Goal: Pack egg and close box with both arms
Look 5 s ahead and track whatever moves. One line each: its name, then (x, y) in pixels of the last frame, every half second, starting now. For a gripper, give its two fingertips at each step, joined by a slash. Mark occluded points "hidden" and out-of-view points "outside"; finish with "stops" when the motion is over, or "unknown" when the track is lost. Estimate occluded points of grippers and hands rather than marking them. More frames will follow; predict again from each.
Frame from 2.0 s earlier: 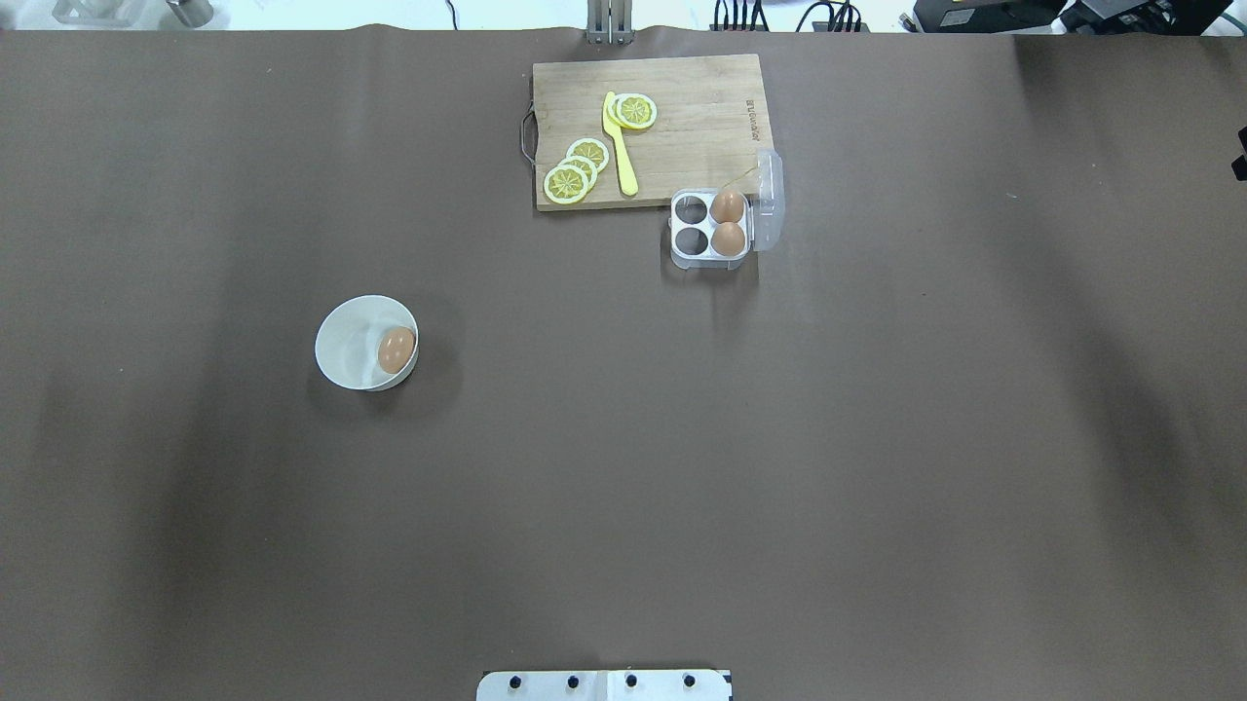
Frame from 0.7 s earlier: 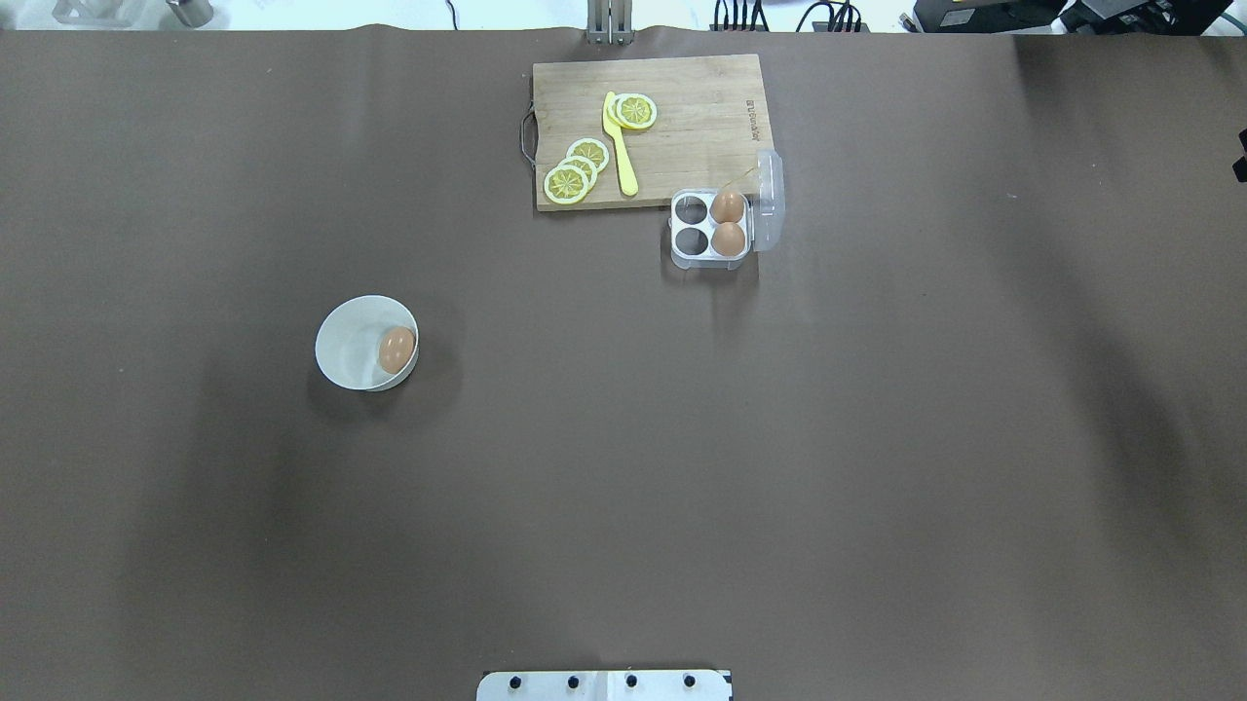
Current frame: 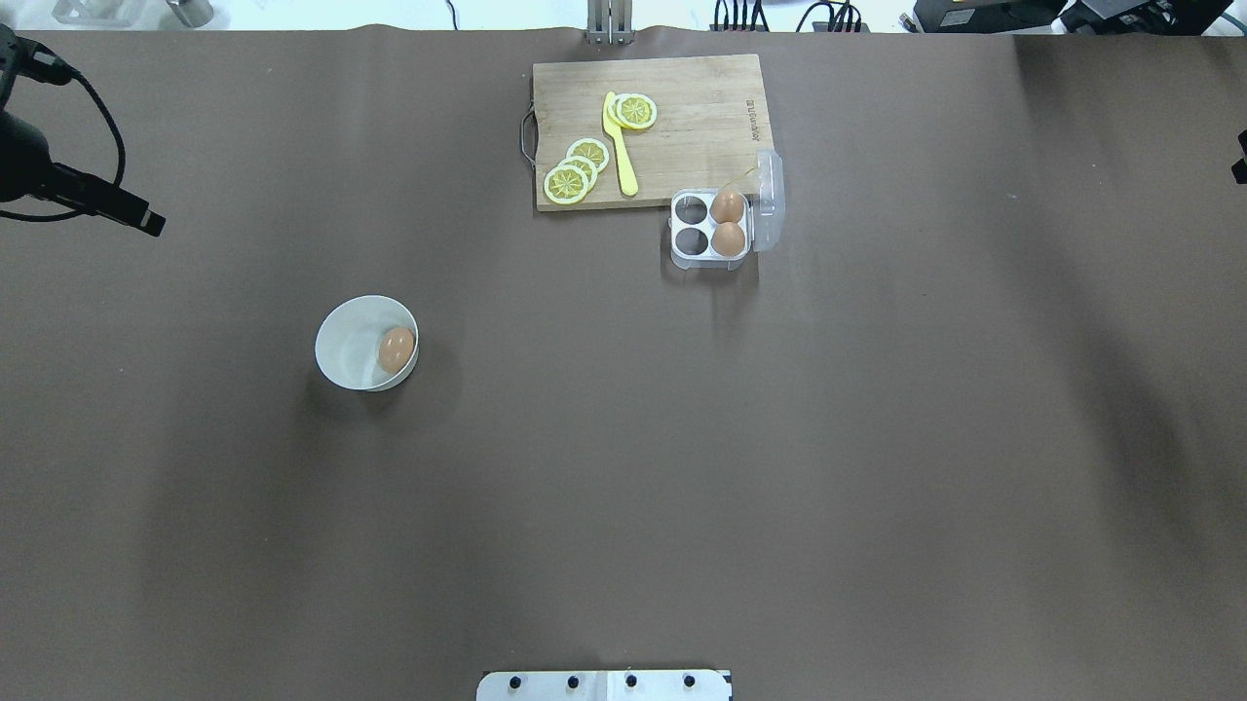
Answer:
robot's left gripper: (97, 205)/(160, 226) (208, 248)/(266, 269) (298, 294)/(353, 309) (333, 321)/(386, 326) (343, 324)/(392, 326) (352, 329)/(400, 331) (362, 341)/(408, 345) (363, 349)/(407, 353) (368, 358)/(410, 362) stops

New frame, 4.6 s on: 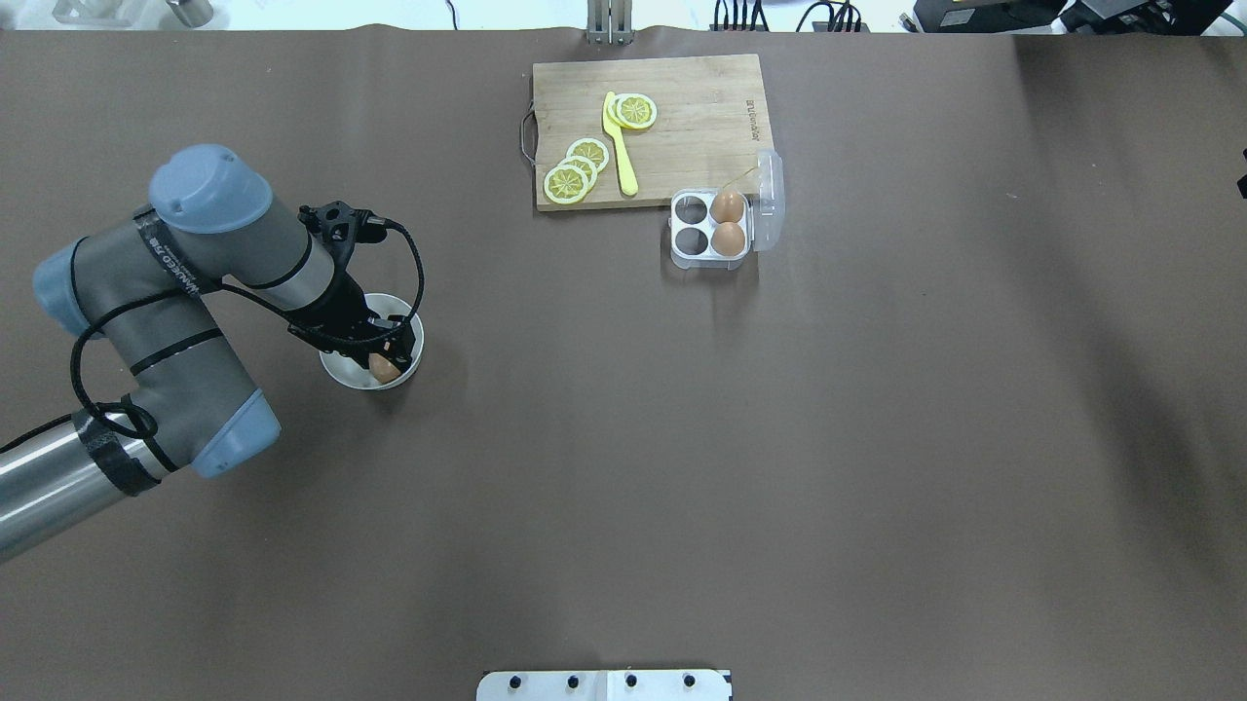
brown egg: (384, 364) (381, 362) (379, 359) (378, 336) (398, 279) (463, 206) (549, 152) hidden (676, 164) (671, 160) (646, 160)
robot's left gripper: (370, 361)/(408, 365) (372, 361)/(404, 365) (369, 360)/(401, 364) (369, 332)/(402, 336) (384, 283)/(417, 288) (453, 197)/(489, 196) (553, 147)/(588, 138) (633, 158)/(671, 149) (667, 178)/(705, 170) (659, 175)/(697, 167) (632, 171)/(668, 163)

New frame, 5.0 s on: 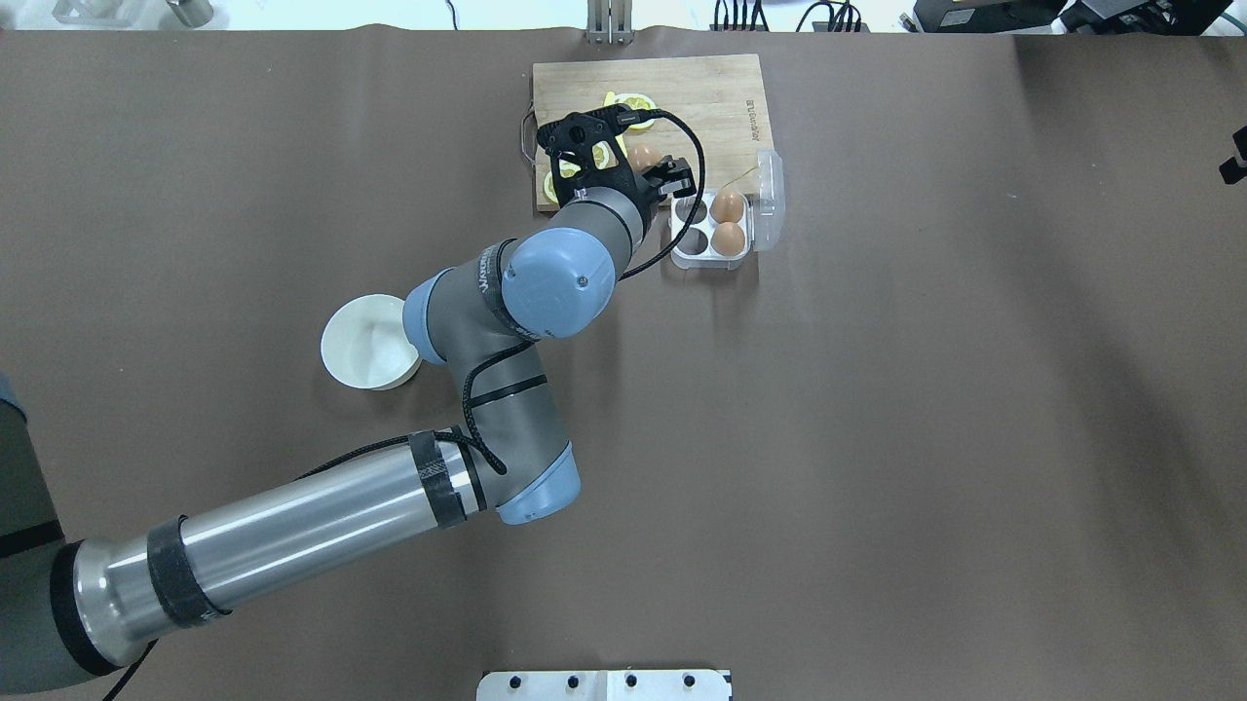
brown egg: (645, 160) (659, 170) (673, 181) (687, 192) (684, 186) (680, 181) hidden hidden (698, 243) stops
robot's left gripper: (631, 171)/(668, 163) (630, 166)/(666, 158) (646, 182)/(682, 175) (666, 199)/(702, 193) (669, 191)/(705, 185) (662, 182)/(698, 175) (658, 180)/(710, 170) (650, 181)/(721, 168) (620, 167)/(691, 162) (483, 127)/(550, 131) (328, 86)/(391, 96)
robot's right gripper: (1224, 180)/outside (1224, 179)/outside (1226, 180)/outside (1227, 182)/outside (1228, 183)/outside (1232, 188)/outside (1232, 188)/outside (1232, 188)/outside (1233, 186)/outside (1139, 210)/(1215, 193) (1031, 267)/(1092, 243)

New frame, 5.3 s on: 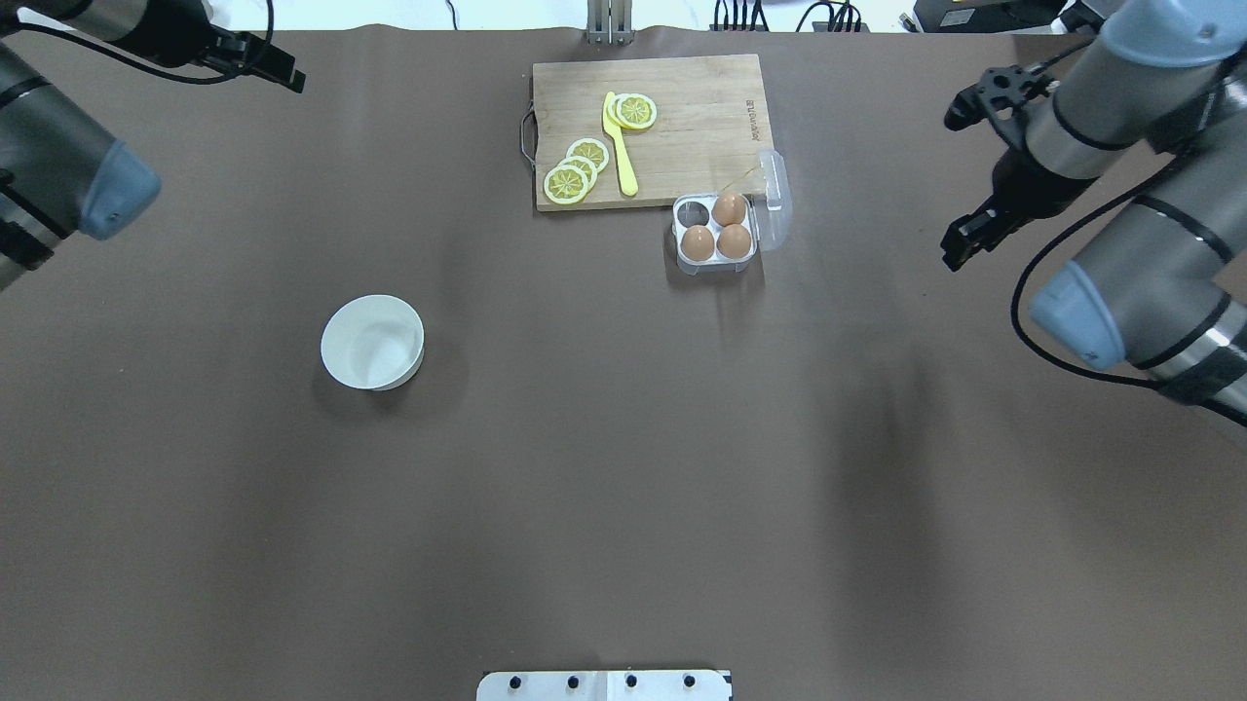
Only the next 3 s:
robot's left gripper: (236, 67)/(298, 83) (131, 69)/(189, 92) (104, 72)/(161, 97) (81, 73)/(137, 99) (24, 58)/(81, 82) outside outside
robot's right gripper: (946, 266)/(983, 245) (870, 241)/(892, 224) (808, 209)/(828, 193) (734, 218)/(756, 200) (778, 199)/(826, 170) (997, 123)/(1059, 109) (1126, 85)/(1202, 74)

